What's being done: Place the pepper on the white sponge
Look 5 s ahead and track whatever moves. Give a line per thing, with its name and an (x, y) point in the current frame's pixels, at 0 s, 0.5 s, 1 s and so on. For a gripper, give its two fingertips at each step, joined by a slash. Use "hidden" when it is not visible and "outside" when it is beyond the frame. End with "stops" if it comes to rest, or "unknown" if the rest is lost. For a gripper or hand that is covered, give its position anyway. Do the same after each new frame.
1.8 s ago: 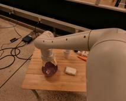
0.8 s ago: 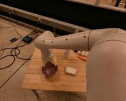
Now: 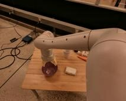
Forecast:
robot's right gripper: (44, 67)/(57, 66) (52, 63)/(64, 63) (61, 63)/(71, 62) (66, 63)/(76, 61) (70, 63)/(78, 58) (72, 62)/(80, 57) (74, 62)/(81, 56) (73, 61)/(81, 56) (73, 62)/(79, 56) (76, 63)/(82, 57) (79, 62)/(84, 57)

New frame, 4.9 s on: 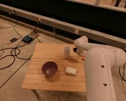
orange pepper: (83, 59) (82, 59) (83, 58) (84, 57) (85, 55) (80, 56) (75, 64) (71, 67) (71, 68) stops
robot's right gripper: (78, 62)/(84, 57) (79, 62)/(84, 57) (81, 61)/(83, 59) (83, 58)/(83, 58) (81, 56)/(82, 56) (76, 59)/(77, 58) (73, 66)/(73, 65) (70, 68)/(70, 68) (69, 69)/(70, 69) (69, 70)/(71, 68) (67, 72)/(73, 66)

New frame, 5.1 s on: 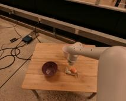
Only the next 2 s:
robot's right gripper: (67, 72)/(73, 65) (66, 73)/(73, 65) (66, 72)/(73, 65) (69, 70)/(77, 63) (69, 69)/(77, 63)

